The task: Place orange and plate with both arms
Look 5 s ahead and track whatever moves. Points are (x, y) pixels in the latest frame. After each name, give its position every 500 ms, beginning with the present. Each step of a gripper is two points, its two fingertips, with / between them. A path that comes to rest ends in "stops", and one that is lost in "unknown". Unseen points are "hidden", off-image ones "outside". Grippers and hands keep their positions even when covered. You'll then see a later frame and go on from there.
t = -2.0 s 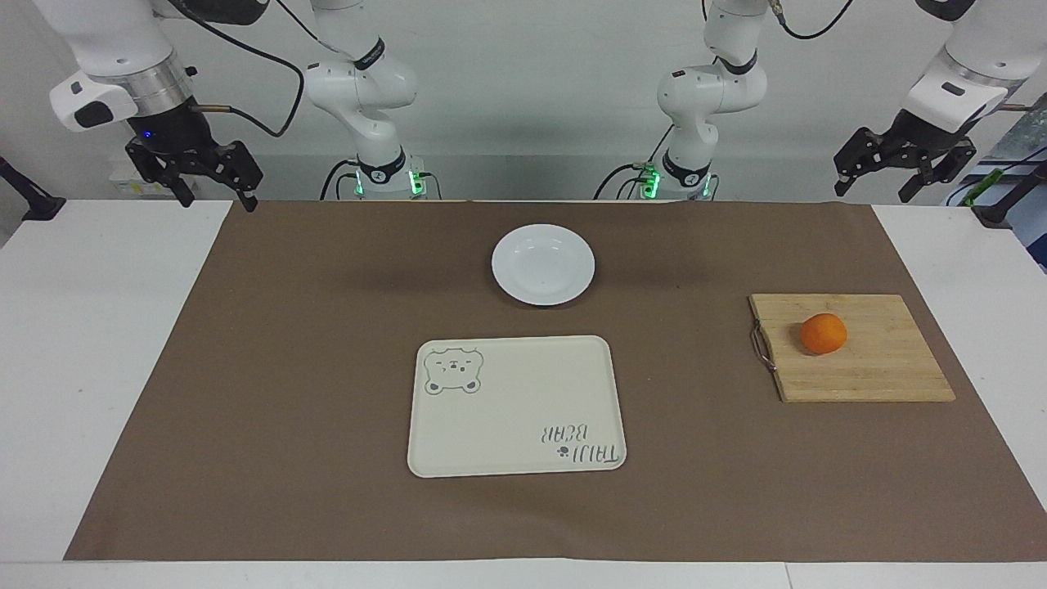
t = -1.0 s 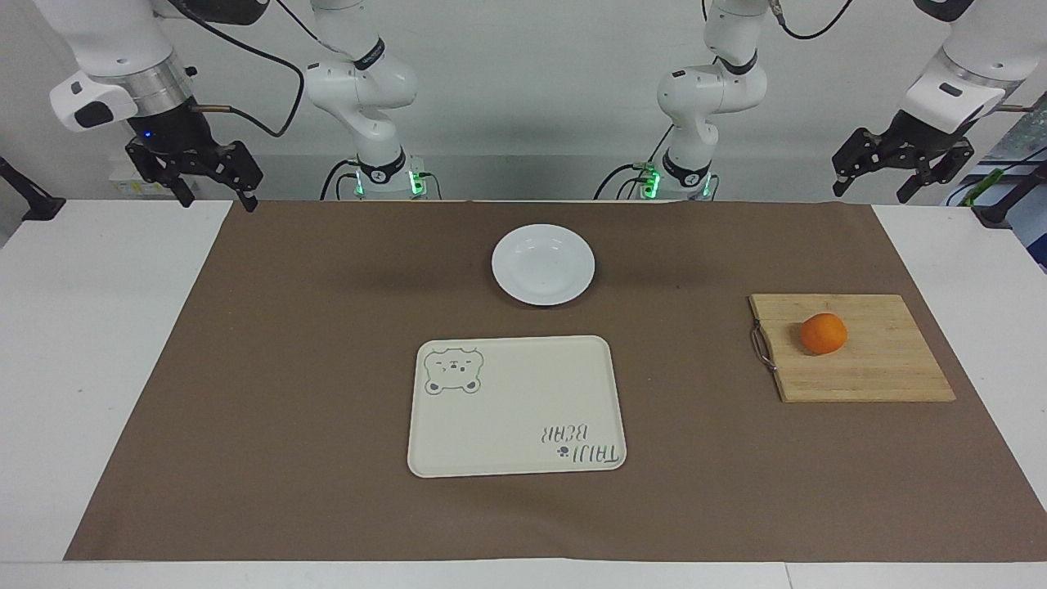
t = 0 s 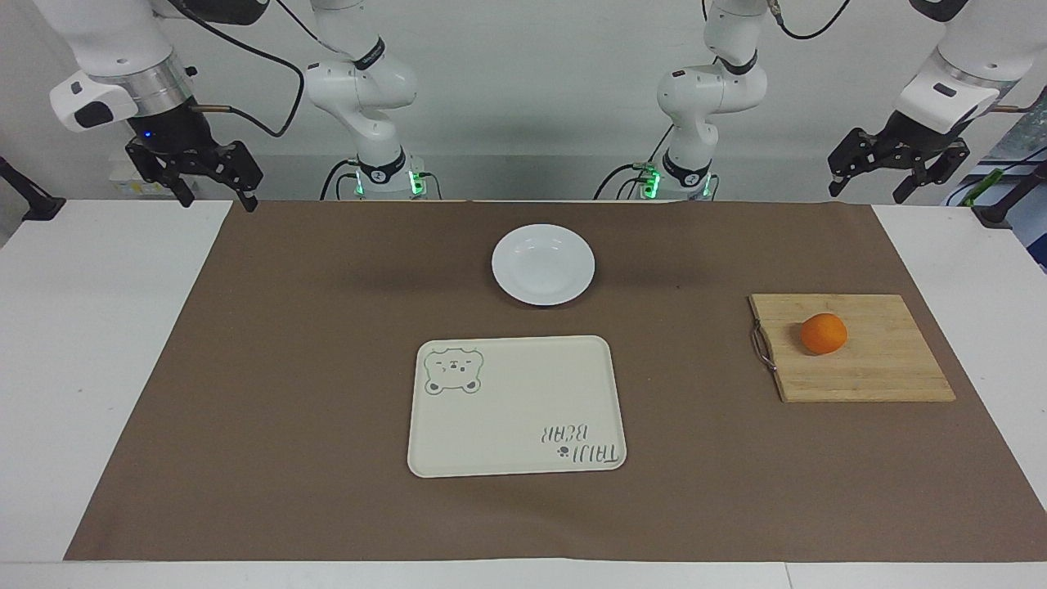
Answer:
right gripper: (833, 195)/(896, 201) (833, 195)/(896, 201) (833, 195)/(896, 201) (833, 195)/(896, 201) (837, 200)/(901, 206) (846, 236)/(910, 242) (858, 297)/(918, 302) (846, 334)/(901, 338) (822, 341)/(870, 344) (810, 340)/(855, 338) (811, 340)/(854, 336)

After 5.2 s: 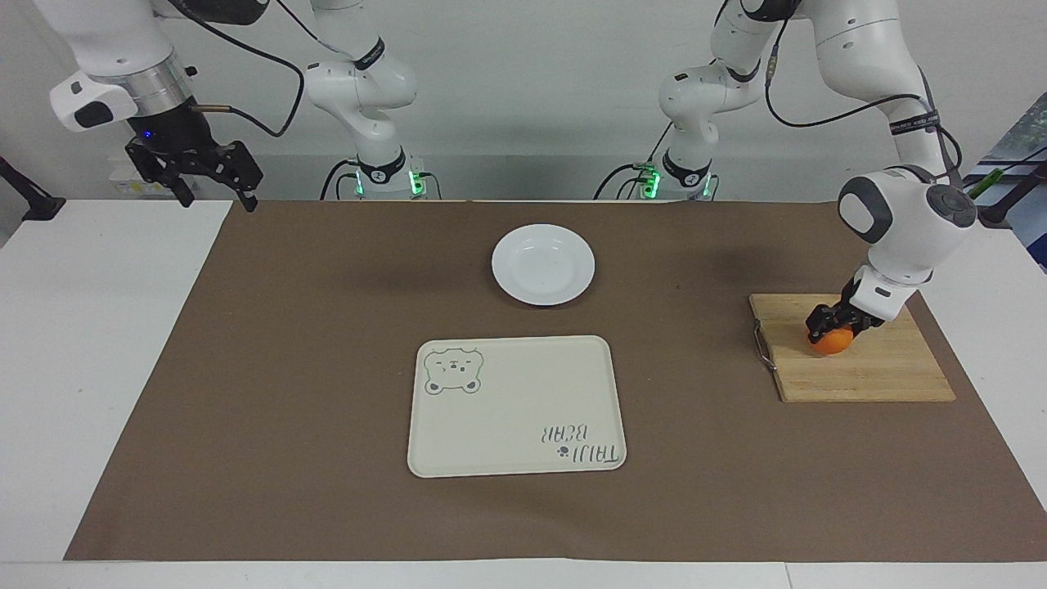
orange: (831, 335) (822, 341) (764, 331) (637, 298) (558, 258) (538, 254) (527, 259) (524, 270) (522, 265) stops
left gripper: (186, 206)/(252, 209) (186, 206)/(252, 209) (186, 206)/(252, 209) (186, 206)/(252, 209) (186, 206)/(252, 209) (186, 206)/(252, 209) (186, 206)/(252, 209) (186, 206)/(252, 209) (186, 206)/(252, 209) (197, 203)/(262, 206) (239, 192)/(300, 193)
right gripper: (811, 340)/(854, 335) (801, 346)/(846, 340) (743, 334)/(787, 330) (616, 300)/(660, 298) (538, 260)/(577, 258) (517, 254)/(559, 253) (519, 260)/(565, 260) (582, 268)/(636, 271) (719, 243)/(784, 249) (825, 197)/(896, 207) (813, 173)/(882, 183)

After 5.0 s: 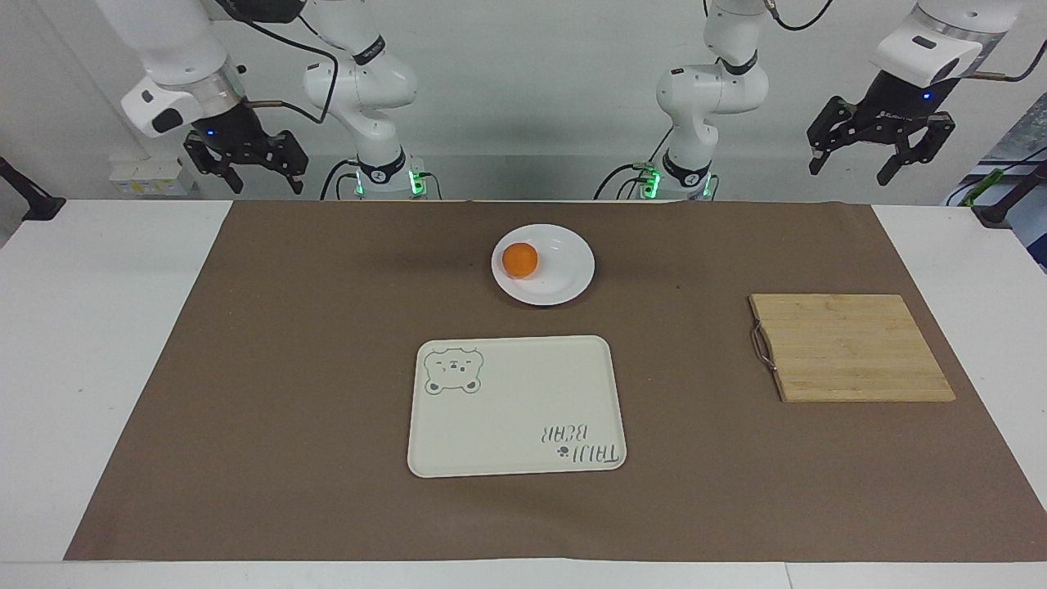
orange: (520, 260) (520, 260) (520, 260) (520, 260) (524, 256) (532, 248) (535, 246) (532, 249) (535, 252) (526, 287) (514, 345)
white plate: (543, 263) (543, 263) (543, 263) (543, 263) (543, 263) (546, 262) (549, 261) (543, 265) (549, 269) (540, 308) (522, 370)
left gripper: (239, 191)/(299, 193) (311, 239)/(367, 234) (373, 271)/(420, 261) (440, 279)/(481, 269) (480, 287)/(516, 275) (501, 282)/(531, 270) (508, 276)/(525, 268) (506, 275)/(516, 268) (510, 278)/(521, 273) (500, 309)/(510, 307) (481, 360)/(491, 360)

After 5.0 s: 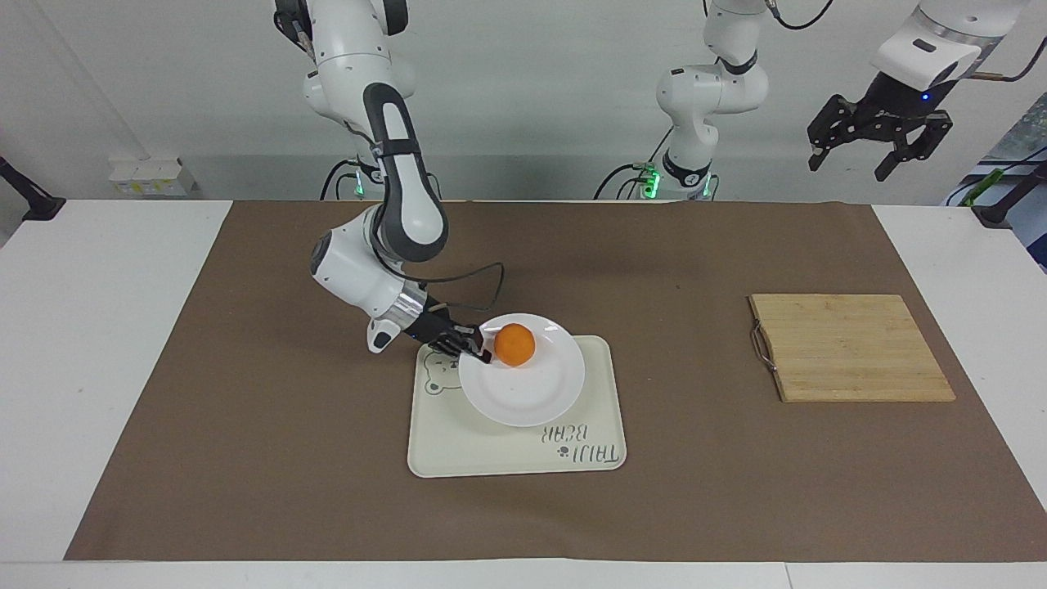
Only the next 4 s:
orange: (514, 345) (514, 369) stops
white plate: (522, 370) (522, 394) stops
left gripper: (481, 360)/(491, 360) (482, 384)/(492, 384) (446, 394)/(475, 391) (371, 380)/(412, 375) (287, 356)/(339, 350) (229, 304)/(293, 298) (217, 249)/(283, 246) (215, 232)/(279, 230) (211, 218)/(276, 216)

